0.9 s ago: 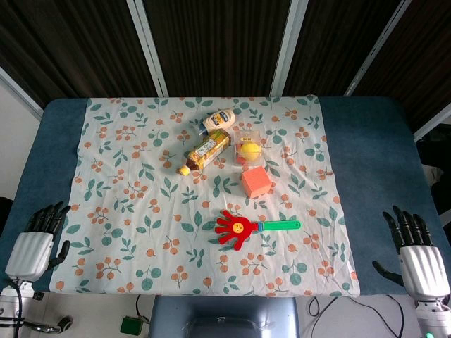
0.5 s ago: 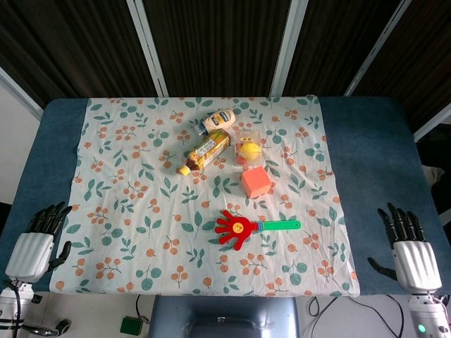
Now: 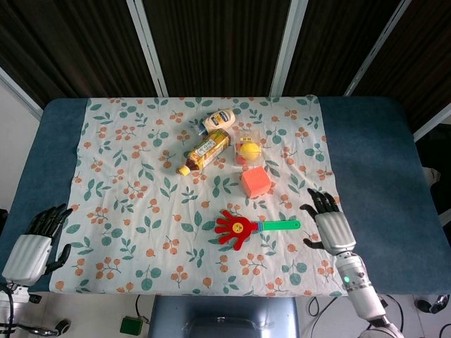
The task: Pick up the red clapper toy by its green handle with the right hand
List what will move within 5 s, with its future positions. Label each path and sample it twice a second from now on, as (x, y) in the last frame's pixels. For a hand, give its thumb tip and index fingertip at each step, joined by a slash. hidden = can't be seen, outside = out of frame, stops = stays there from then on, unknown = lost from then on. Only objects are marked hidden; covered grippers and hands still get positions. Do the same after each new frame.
red hand-shaped clapper toy with green handle: (252, 227) (252, 227) (252, 227) (252, 227) (252, 227) (247, 222) (241, 216) (264, 210) (242, 222) (246, 223) (242, 223)
right robot hand: (304, 240)/(301, 208) (274, 235)/(272, 215) (268, 233)/(266, 219) (268, 232)/(266, 221) (268, 232)/(267, 221) (262, 228)/(262, 218) (256, 225)/(258, 214) (279, 224)/(283, 213) (263, 233)/(264, 221) (268, 237)/(271, 224) (263, 236)/(266, 223)

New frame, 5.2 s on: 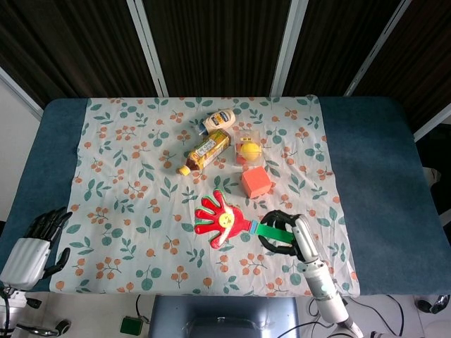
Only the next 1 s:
red hand-shaped clapper toy with green handle: (238, 223) (237, 231) (249, 232)
robot's right hand: (270, 232) (268, 235) (268, 222)

